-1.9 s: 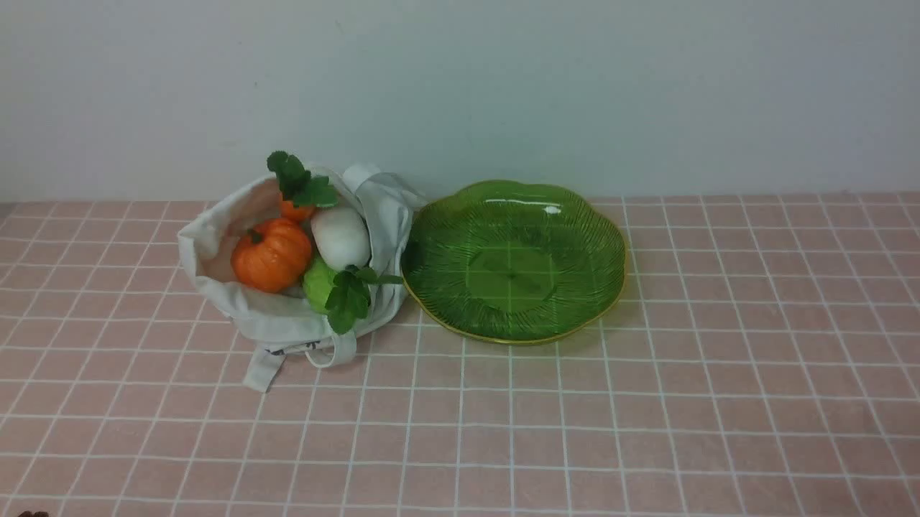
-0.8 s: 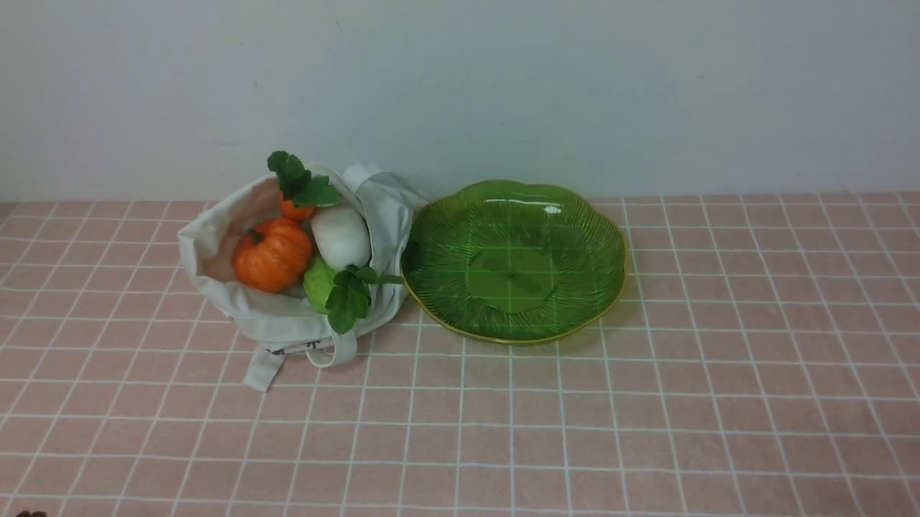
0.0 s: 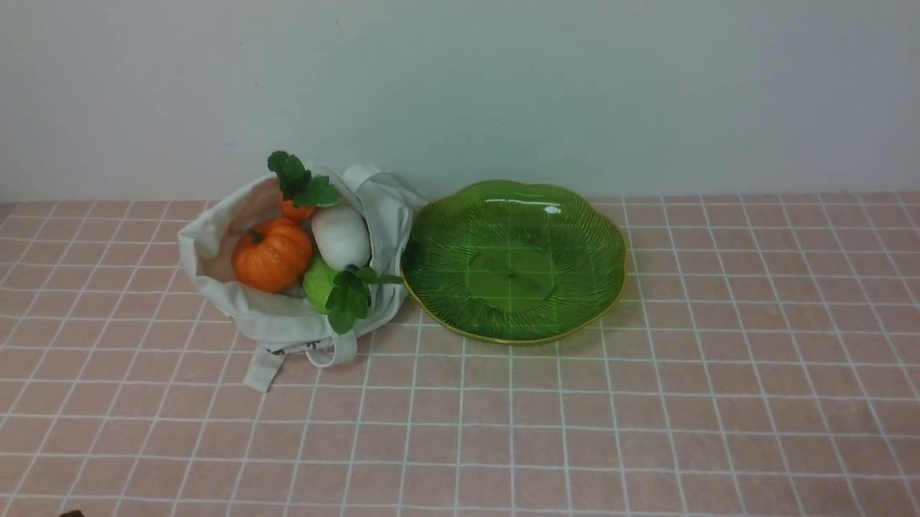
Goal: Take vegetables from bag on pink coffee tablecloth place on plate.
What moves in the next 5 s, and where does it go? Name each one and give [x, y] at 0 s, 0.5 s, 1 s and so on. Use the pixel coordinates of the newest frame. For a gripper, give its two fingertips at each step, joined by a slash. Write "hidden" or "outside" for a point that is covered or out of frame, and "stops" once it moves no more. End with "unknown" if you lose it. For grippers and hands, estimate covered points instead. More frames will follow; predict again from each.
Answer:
robot's left gripper: outside [112, 495]/[112, 495] [152, 352]/[152, 351] [230, 266]/[265, 265] [267, 201]/[320, 214] [314, 206]/[320, 208] [288, 166]/[291, 167] [303, 202]/[338, 209] [309, 196]/[348, 203] [282, 177]/[339, 187] [279, 187]/[311, 194]

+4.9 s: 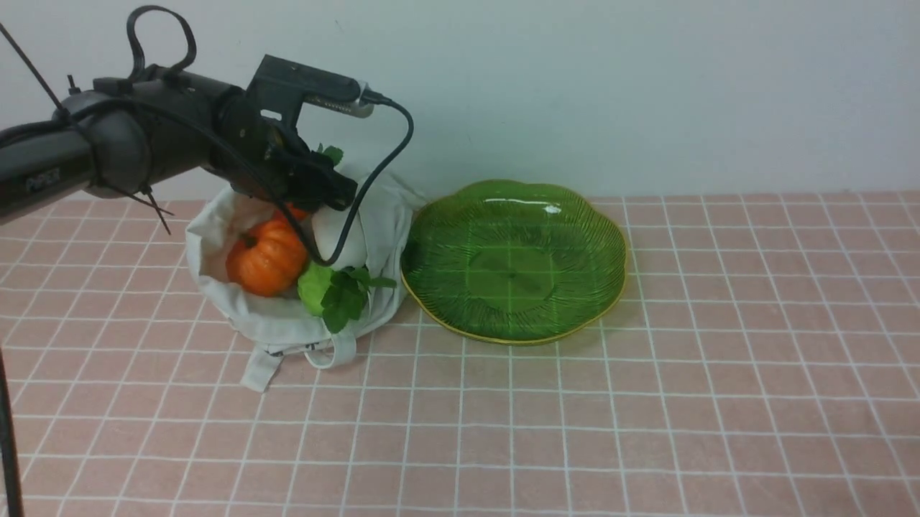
orange carrot with green leaves: [299, 207] [292, 162] [566, 190] [557, 220] [548, 250] [539, 280] stops
robot's left gripper: [288, 186]/[319, 193] [296, 132]/[334, 137] [568, 164]/[605, 168] [556, 216]/[613, 210] [437, 123]/[486, 117] [138, 13]/[138, 13] [12, 360]/[12, 360] [99, 498]/[99, 498] [41, 509]/[41, 509] outside outside

